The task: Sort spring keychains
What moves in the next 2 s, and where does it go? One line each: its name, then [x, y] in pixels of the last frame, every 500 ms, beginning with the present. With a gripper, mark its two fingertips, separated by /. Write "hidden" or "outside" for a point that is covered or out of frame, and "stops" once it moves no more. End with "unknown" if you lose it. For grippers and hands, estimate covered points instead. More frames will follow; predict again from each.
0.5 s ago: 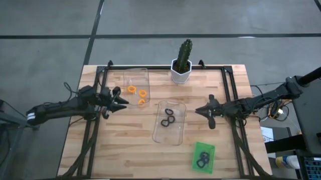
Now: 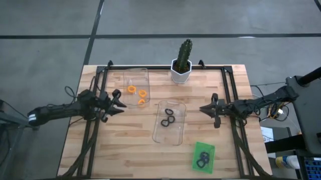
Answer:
robot's left gripper: [128, 107]/[126, 111] [130, 98]/[129, 102] [127, 91]/[128, 94] stops
robot's right gripper: [199, 110]/[199, 109] [202, 106]/[202, 105] [204, 104]/[204, 102] stops

